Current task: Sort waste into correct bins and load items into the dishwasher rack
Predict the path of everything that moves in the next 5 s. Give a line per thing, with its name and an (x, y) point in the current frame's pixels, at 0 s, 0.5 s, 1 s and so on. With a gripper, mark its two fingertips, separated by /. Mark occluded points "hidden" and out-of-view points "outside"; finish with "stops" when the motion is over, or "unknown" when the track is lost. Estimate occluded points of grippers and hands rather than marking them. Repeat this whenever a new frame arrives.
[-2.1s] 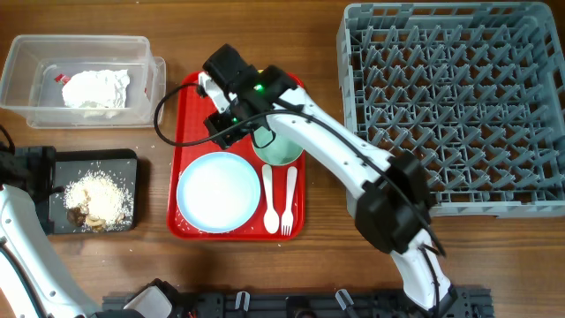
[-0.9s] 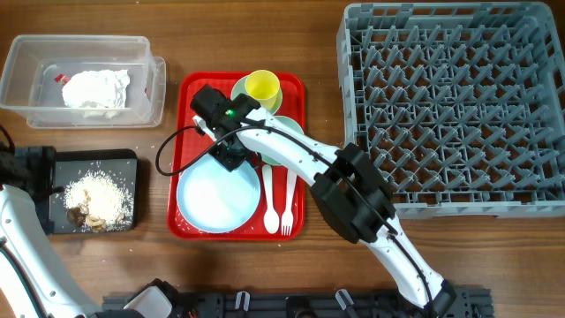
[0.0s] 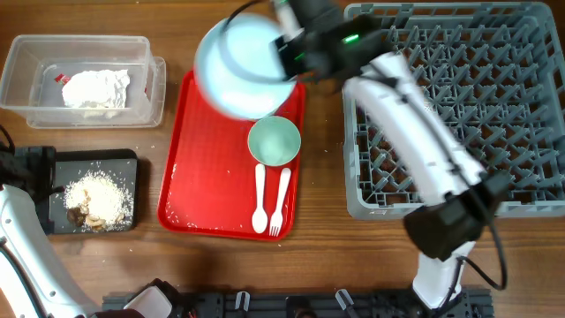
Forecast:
light blue plate: (246, 66) (412, 19) (406, 34) (399, 37) stops
green bowl: (274, 140) (274, 140) (274, 140) (274, 140) (274, 140) (274, 140) (274, 140) (274, 140) (274, 140) (315, 103) (420, 44)
robot's right gripper: (295, 48)/(296, 48) (467, 16)/(467, 16) (456, 34)/(457, 34) (411, 32)/(434, 34) (275, 63)/(317, 53) (231, 143)/(251, 129) (245, 154)/(255, 147) (250, 156)/(257, 152) (256, 156)/(256, 156) (274, 120)/(275, 120) (425, 18)/(425, 18)

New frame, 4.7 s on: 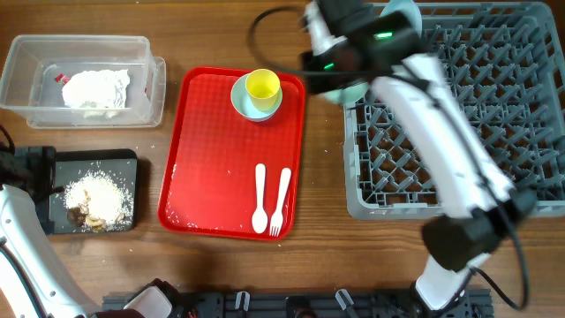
green bowl: (343, 78) (472, 21) (446, 26) (443, 50) (454, 69) (455, 81) stops
robot's right gripper: (320, 73)/(320, 73) (467, 0)/(468, 0) (447, 14)/(447, 15) (451, 31)/(451, 32) (504, 54)/(506, 63) (452, 53)/(452, 53) (472, 70)/(473, 70) (481, 76)/(482, 76) (423, 7)/(445, 14) (232, 65)/(263, 49) (238, 96)/(252, 85)

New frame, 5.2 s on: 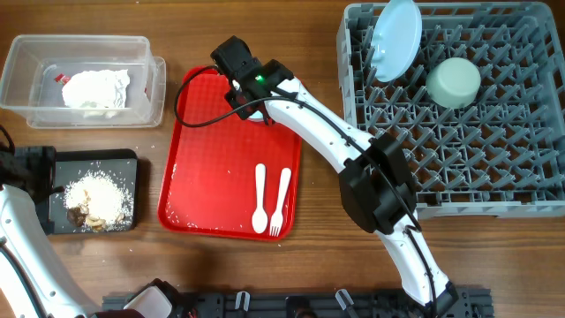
light blue plate: (395, 39) (395, 39) (395, 39) (395, 39) (395, 39) (395, 39) (395, 39) (395, 41) (387, 52) stops
yellow cup: hidden hidden (444, 42) (426, 79) (409, 110) (407, 114) (414, 116) (426, 117) (438, 125) (448, 125) (450, 130)
robot's right gripper: (246, 99)/(254, 92) (252, 99)/(252, 99) (374, 16)/(375, 16) (433, 82)/(433, 82) (413, 105)/(413, 105) (414, 100)/(415, 100) (418, 103)/(419, 105) (439, 101)/(442, 107) (445, 100)/(449, 108) (467, 116)/(478, 129) (485, 95)/(486, 96)

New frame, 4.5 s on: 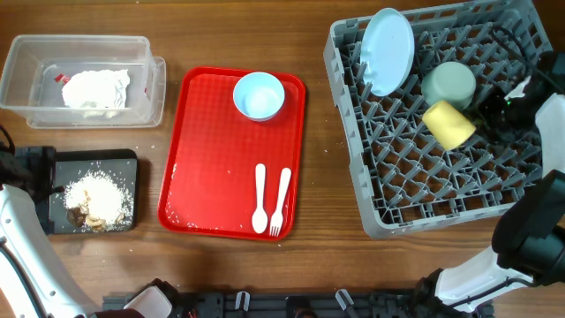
light blue plate: (387, 52) (387, 52) (387, 52) (387, 53) (386, 55) (386, 57) (386, 57) (386, 57) (388, 50) (390, 37) (388, 34)
yellow cup: (448, 125) (450, 130) (451, 135) (454, 140) (459, 144) (462, 147) (463, 146) (464, 146) (464, 146) hidden hidden
robot's right gripper: (467, 116)/(478, 129) (485, 95)/(486, 96) (448, 106)/(448, 106) (449, 121)/(449, 121) (462, 137)/(462, 137) (456, 130)/(456, 131) (328, 101)/(358, 94) (337, 122)/(356, 117) (342, 109)/(347, 108) (338, 87)/(344, 88) (330, 91)/(342, 93)

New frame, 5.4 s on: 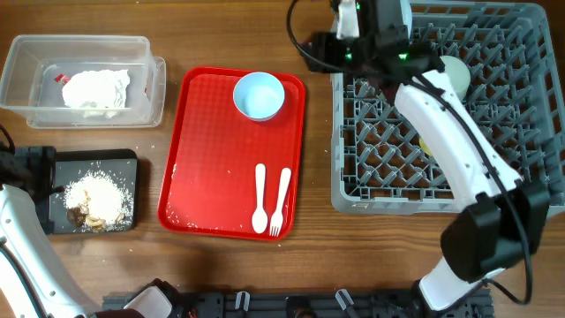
light blue bowl: (259, 96) (259, 96) (262, 99) (267, 102) (285, 82) (437, 0) hidden (421, 19) (434, 21) (448, 31) (461, 42)
robot's right gripper: (299, 51)/(322, 50) (215, 111)/(241, 94) (234, 121)/(254, 102) (249, 124)/(254, 120) (260, 97)/(261, 96) outside outside (424, 4)/(423, 4) (457, 0)/(456, 4) outside/(484, 16) outside/(497, 9)

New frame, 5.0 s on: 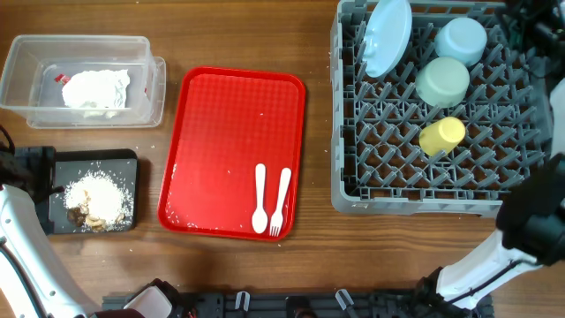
white plastic fork: (280, 202) (280, 202) (280, 202) (280, 202) (280, 202) (280, 202) (281, 202) (285, 192) (296, 154) (319, 126) (342, 132)
robot's right gripper: outside/(497, 9) (362, 65)/(375, 70) (263, 140)/(307, 143) (267, 186)/(285, 186) (272, 202)/(289, 205) (273, 205)/(289, 209) (277, 210)/(283, 211) (280, 206)/(283, 206) (288, 166)/(291, 166) (354, 104)/(358, 105) (360, 129)/(364, 129)

